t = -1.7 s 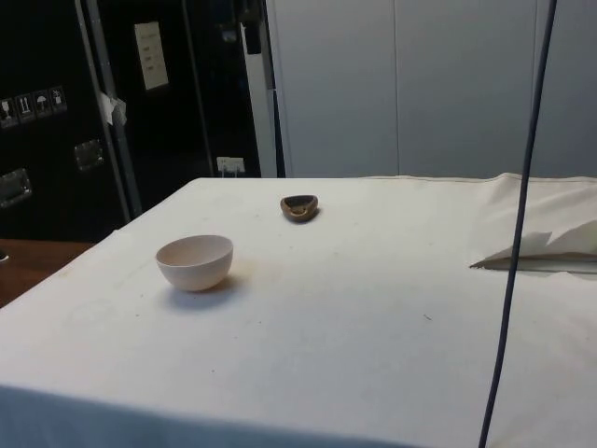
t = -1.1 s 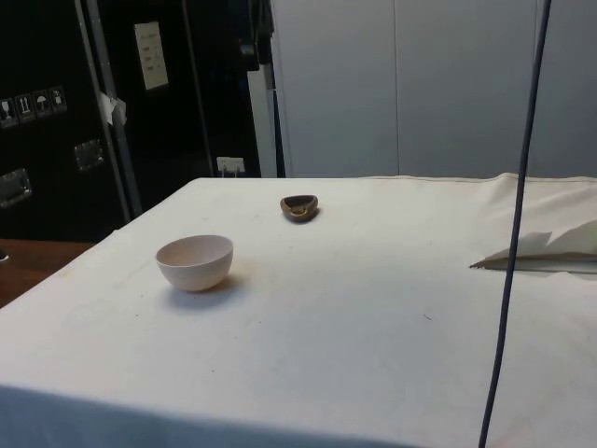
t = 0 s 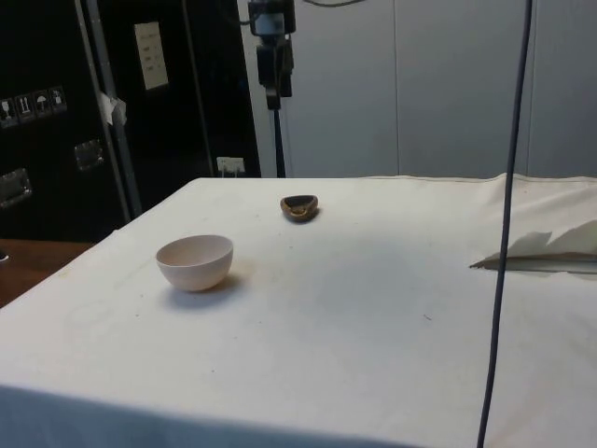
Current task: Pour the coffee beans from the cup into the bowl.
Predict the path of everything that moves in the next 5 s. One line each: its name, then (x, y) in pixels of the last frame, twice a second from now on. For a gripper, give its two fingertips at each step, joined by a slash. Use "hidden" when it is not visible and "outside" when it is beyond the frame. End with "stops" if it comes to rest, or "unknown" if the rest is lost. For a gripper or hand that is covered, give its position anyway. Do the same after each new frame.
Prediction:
robot gripper: (273, 108)/(285, 96) (284, 124)/(297, 111) (296, 136)/(307, 124) (300, 149)/(311, 139) (298, 161)/(307, 152) (297, 175)/(304, 165) (295, 184)/(302, 173) (298, 192)/(304, 181) (298, 199)/(303, 187) (298, 202)/(302, 192) (299, 202)/(301, 196)

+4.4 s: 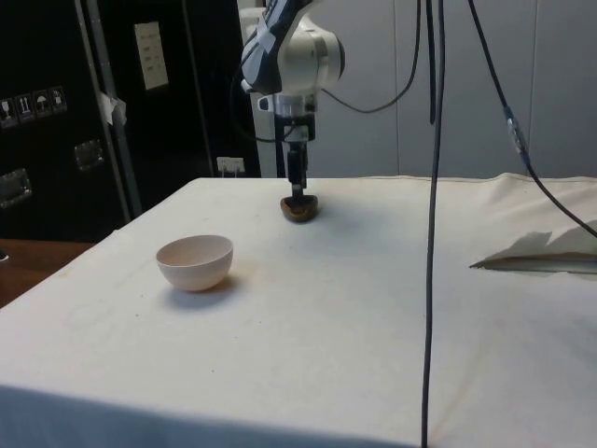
small brown cup: (299, 208) (299, 206) (299, 203) (298, 202) (293, 192) (282, 176) (269, 161) (257, 145) (240, 141) (222, 145) (210, 152)
robot gripper: (298, 202)/(302, 190) (299, 203)/(301, 196) (299, 200)/(301, 194) (298, 199)/(300, 193) (293, 190)/(295, 184) (282, 174)/(284, 169) (269, 158)/(272, 153) (256, 143)/(259, 138) (239, 138)/(242, 134) (220, 142)/(223, 137) (208, 148)/(212, 143)

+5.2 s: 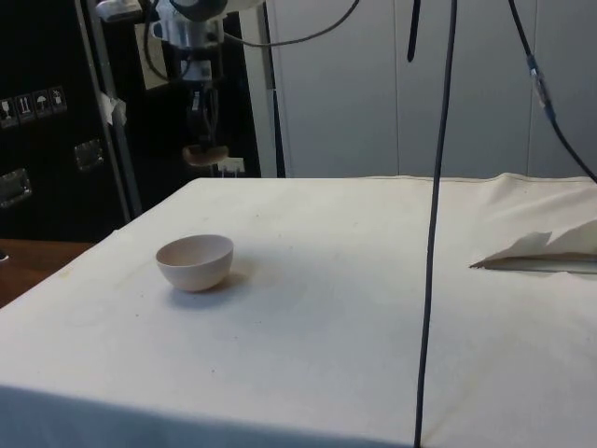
small brown cup: (205, 155) (206, 150) (210, 144) (203, 144) (187, 148) (185, 149) (186, 149) (185, 154) (183, 161) (180, 171) (181, 173)
robot gripper: (203, 150)/(207, 146) (205, 146)/(208, 142) (210, 141)/(213, 137) (203, 141)/(206, 136) (188, 144)/(191, 139) (185, 145)/(188, 140) (186, 146)/(189, 141) (184, 151)/(187, 145) (182, 156)/(184, 149) (179, 166)/(181, 159) (180, 168)/(182, 161)

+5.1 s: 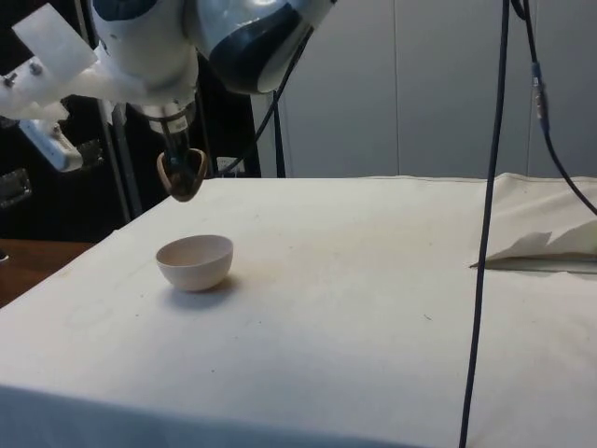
small brown cup: (182, 173) (183, 160) (182, 153) (182, 146) (181, 140) (180, 136) (180, 132) hidden hidden hidden (163, 98)
robot gripper: (181, 168)/(183, 161) (182, 156)/(183, 149) (182, 148)/(182, 142) (181, 141)/(182, 135) (180, 135)/(181, 129) (179, 130)/(180, 124) (178, 123)/(179, 117) (174, 114)/(175, 108) (169, 106)/(170, 100) (167, 101)/(168, 94) (164, 94)/(165, 88)

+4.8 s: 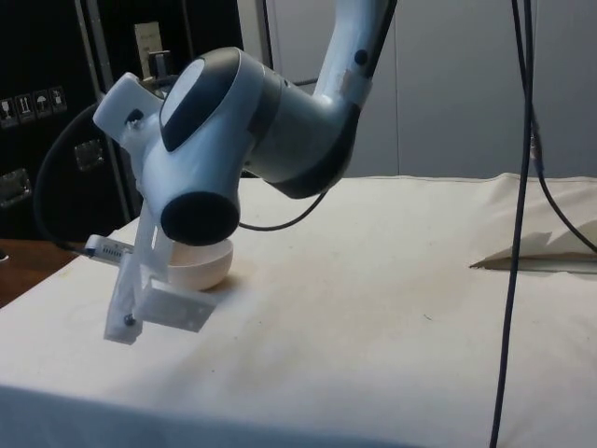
small brown cup: (164, 101) (162, 94) (162, 93) (161, 88) (164, 78) (174, 71) (186, 67) (196, 64) hidden hidden hidden
robot gripper: (165, 97)/(166, 91) (163, 91)/(164, 85) (163, 91)/(164, 84) (162, 85)/(163, 79) (165, 75)/(166, 69) (175, 68)/(176, 61) (187, 65)/(188, 58) (197, 61)/(198, 55) (210, 63)/(211, 57) (224, 70)/(226, 63) (239, 85)/(240, 78)

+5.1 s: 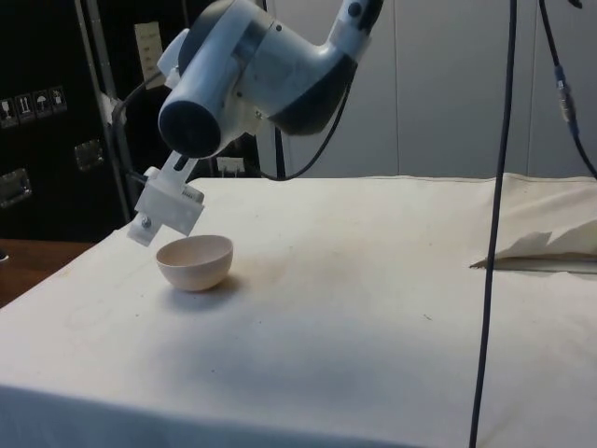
small brown cup: hidden (256, 106) (264, 118) (271, 129) (278, 140) (284, 150) (289, 161) (294, 171) (298, 179) (302, 187) (307, 192)
robot gripper: (242, 88)/(243, 81) (255, 103)/(257, 97) (263, 115)/(266, 109) (270, 126)/(273, 121) (277, 137)/(280, 132) (283, 147)/(286, 142) (288, 158)/(292, 152) (293, 167)/(297, 161) (297, 175)/(300, 170) (301, 181)/(305, 176) (305, 187)/(309, 181)

